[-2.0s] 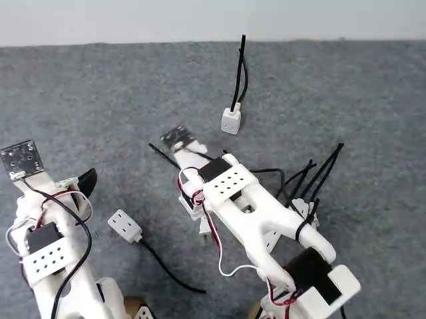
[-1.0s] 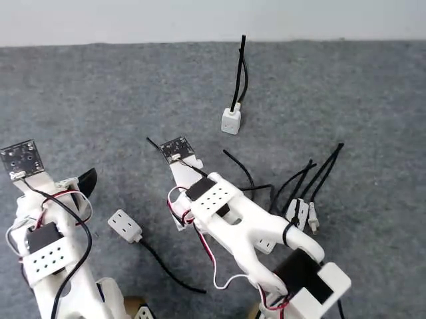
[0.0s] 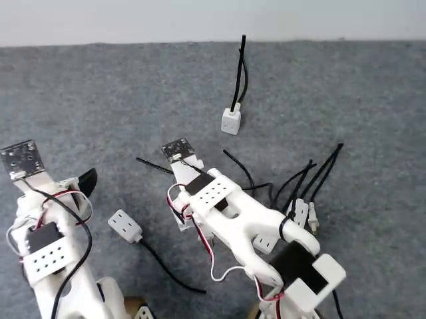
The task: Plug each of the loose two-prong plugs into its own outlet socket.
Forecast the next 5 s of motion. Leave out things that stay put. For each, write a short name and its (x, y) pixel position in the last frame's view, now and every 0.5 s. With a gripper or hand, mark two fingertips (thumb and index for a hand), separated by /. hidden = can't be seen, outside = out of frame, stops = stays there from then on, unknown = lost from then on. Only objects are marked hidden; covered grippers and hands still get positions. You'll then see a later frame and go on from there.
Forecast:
white two-prong plug with black cord: (202, 210) (204, 216) (204, 217) (204, 217) (201, 211) (196, 201) (185, 185) (176, 117) (165, 54) (131, 65) (112, 85)
left gripper: (44, 178)/(95, 169) (44, 178)/(95, 169) (44, 178)/(95, 169) (44, 178)/(95, 169) (44, 178)/(95, 169) (44, 178)/(95, 169) (44, 178)/(95, 169) (83, 161)/(137, 164) (122, 146)/(178, 162) (140, 153)/(204, 190) (128, 149)/(196, 190)
right gripper: (201, 225)/(223, 213) (205, 230)/(223, 220) (207, 231)/(219, 225) (208, 231)/(217, 227) (208, 226)/(215, 221) (207, 217)/(214, 212) (202, 201)/(209, 195) (190, 136)/(198, 130) (176, 77)/(186, 70) (148, 93)/(159, 84) (142, 118)/(153, 108)

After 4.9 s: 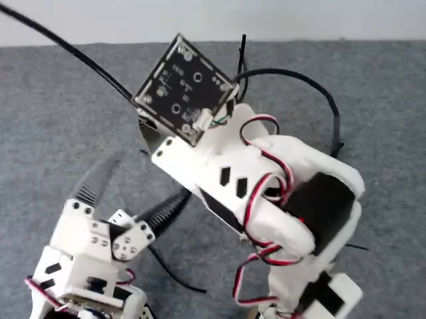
white two-prong plug with black cord: (110, 81) (123, 98) (110, 128) (191, 167) (223, 186) (225, 183) (225, 183) (230, 171) (228, 142) (236, 125) (240, 127)
left gripper: (125, 150)/(193, 188) (137, 148)/(208, 198) (122, 142)/(188, 198) (122, 140)/(187, 192) (123, 139)/(188, 189) (128, 140)/(191, 187) (128, 140)/(191, 186) (128, 140)/(192, 179) (133, 143)/(191, 172) (118, 142)/(174, 162) (111, 140)/(166, 158)
right gripper: (139, 114)/(150, 104) (154, 131)/(165, 121) (134, 155)/(144, 144) (155, 177)/(166, 163) (171, 191)/(181, 175) (176, 192)/(186, 177) (178, 192)/(187, 177) (190, 178)/(199, 165) (209, 149)/(218, 139) (232, 138)/(239, 130) (243, 145)/(249, 136)

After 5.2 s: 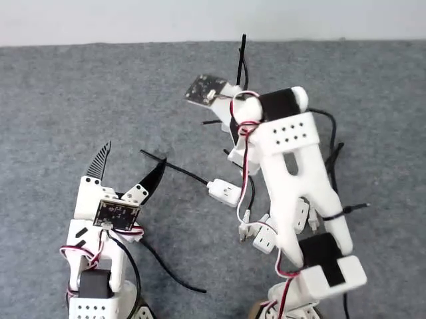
white two-prong plug with black cord: (240, 132) (222, 148) (218, 159) (221, 161) (212, 167) (210, 169) (211, 166) (213, 164) (213, 165) (208, 167) (206, 168)
left gripper: (111, 140)/(166, 158) (111, 142)/(167, 159) (112, 142)/(167, 159) (112, 142)/(167, 159) (105, 141)/(160, 157) (95, 141)/(150, 154) stops
right gripper: (244, 150)/(250, 142) (231, 167)/(236, 158) (227, 178)/(231, 169) (231, 177)/(233, 169) (224, 184)/(227, 176) (221, 186)/(224, 178) (223, 184)/(226, 175) (226, 182)/(228, 173) (226, 183)/(228, 174) (223, 185)/(224, 177) (221, 187)/(223, 178)

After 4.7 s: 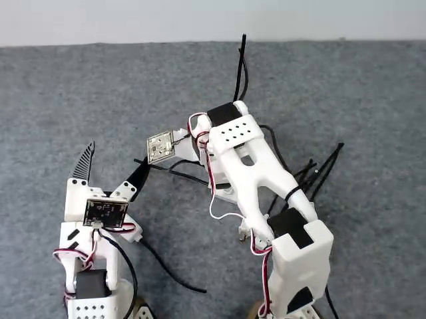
white two-prong plug with black cord: (204, 169) (206, 168) (207, 167) (202, 170) (195, 174) (195, 173) (181, 161) (163, 128) (152, 135) stops
left gripper: (95, 141)/(150, 154) (95, 141)/(150, 154) (95, 141)/(150, 154) (94, 141)/(150, 154) (94, 141)/(150, 154) (93, 140)/(149, 154) (93, 140)/(150, 156) (126, 134)/(184, 156) (130, 140)/(168, 156) (131, 142)/(153, 152) (128, 150)/(131, 150)
right gripper: (221, 187)/(222, 178) (222, 187)/(223, 178) (221, 185)/(223, 177) (220, 186)/(222, 177) (219, 187)/(221, 179) (220, 186)/(222, 177) (212, 173)/(215, 164) (190, 147)/(194, 137) (178, 150)/(182, 139) stops

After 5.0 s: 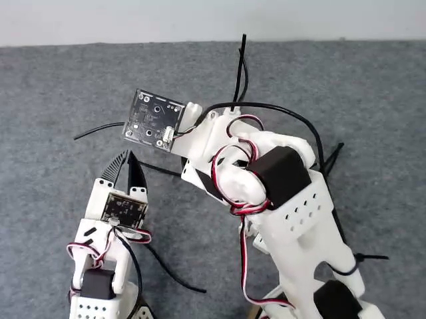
white two-prong plug with black cord: (152, 132) (159, 142) (172, 159) (184, 171) (194, 180) (194, 179) (192, 176) (194, 176) (202, 174) (206, 171) (206, 171)
left gripper: (128, 150)/(131, 150) (115, 149)/(119, 149) (108, 148)/(111, 149) (108, 148)/(111, 149) (108, 148)/(111, 149) (109, 148)/(112, 148) (110, 147)/(114, 148) (111, 146)/(134, 151) (101, 151)/(148, 164) (100, 167)/(147, 183) (106, 176)/(150, 192)
right gripper: (178, 147)/(182, 136) (184, 156)/(188, 146) (196, 170)/(199, 161) (209, 178)/(211, 169) (217, 188)/(220, 179) (217, 189)/(222, 179) (214, 187)/(222, 176) (206, 178)/(218, 164) (199, 151)/(218, 135) (227, 167)/(248, 151) (260, 195)/(281, 180)

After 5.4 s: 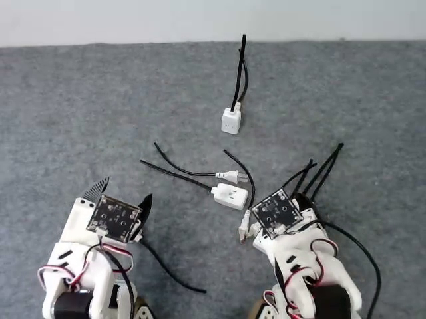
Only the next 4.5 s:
white two-prong plug with black cord: (206, 171) (206, 171) (206, 171) (206, 171) (213, 169) (238, 163) (264, 153) (261, 132) (260, 114) (261, 113)
white outlet socket with black cord: (205, 186) (205, 186) (205, 186) (205, 186) (205, 186) (205, 186) (211, 180) (226, 165) (239, 150) (241, 145)
left gripper: (109, 177)/(152, 193) (109, 168)/(155, 185) (110, 160)/(158, 176) (110, 152)/(162, 167) (142, 149)/(187, 175) (159, 139)/(202, 168) (160, 136)/(201, 165) (156, 135)/(199, 163) stops
right gripper: (280, 205)/(300, 193) (274, 205)/(295, 193) (268, 205)/(290, 192) (263, 205)/(285, 191) (263, 205)/(285, 191) (265, 204)/(284, 194) (268, 204)/(283, 197) stops
human hand: outside outside outside (260, 173)/(246, 162) (239, 184)/(235, 170) (235, 186)/(231, 173) (240, 176)/(238, 166) (259, 146)/(257, 136) (279, 131)/(279, 124) outside

